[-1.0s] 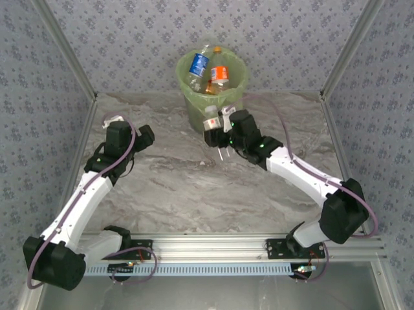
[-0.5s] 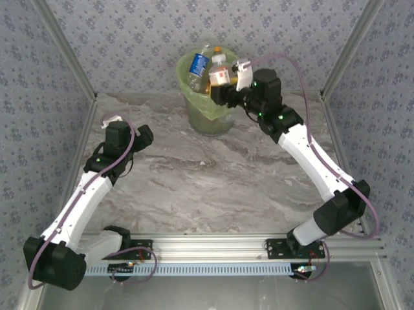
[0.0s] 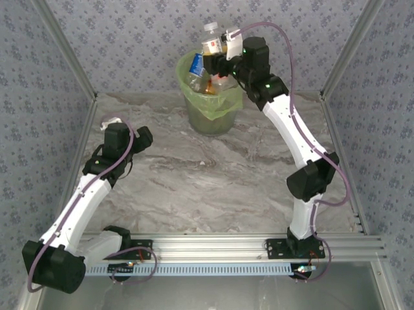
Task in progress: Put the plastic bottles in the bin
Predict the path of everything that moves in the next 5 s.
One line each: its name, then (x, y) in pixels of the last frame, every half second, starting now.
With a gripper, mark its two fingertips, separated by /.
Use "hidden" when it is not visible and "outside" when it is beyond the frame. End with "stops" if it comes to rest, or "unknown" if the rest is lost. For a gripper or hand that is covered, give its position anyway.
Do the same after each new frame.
clear bottle with white label: (215, 55) (214, 57) (212, 67) (209, 79) (207, 86) stops
robot's left gripper: (121, 140)/(143, 129) (119, 143)/(141, 132) (120, 145)/(142, 133) (121, 145)/(143, 134) (110, 145)/(132, 133) (98, 152)/(121, 141) (107, 155)/(130, 149) (115, 151)/(137, 148) (110, 151)/(133, 146) stops
robot's right gripper: (205, 53)/(221, 47) (206, 56)/(220, 46) (202, 68)/(214, 58) (199, 76)/(217, 60) (219, 85)/(241, 71) (256, 113)/(282, 109) (286, 143)/(310, 148) (288, 149)/(311, 154) (282, 147)/(304, 150) (279, 146)/(302, 147) (276, 146)/(298, 146)

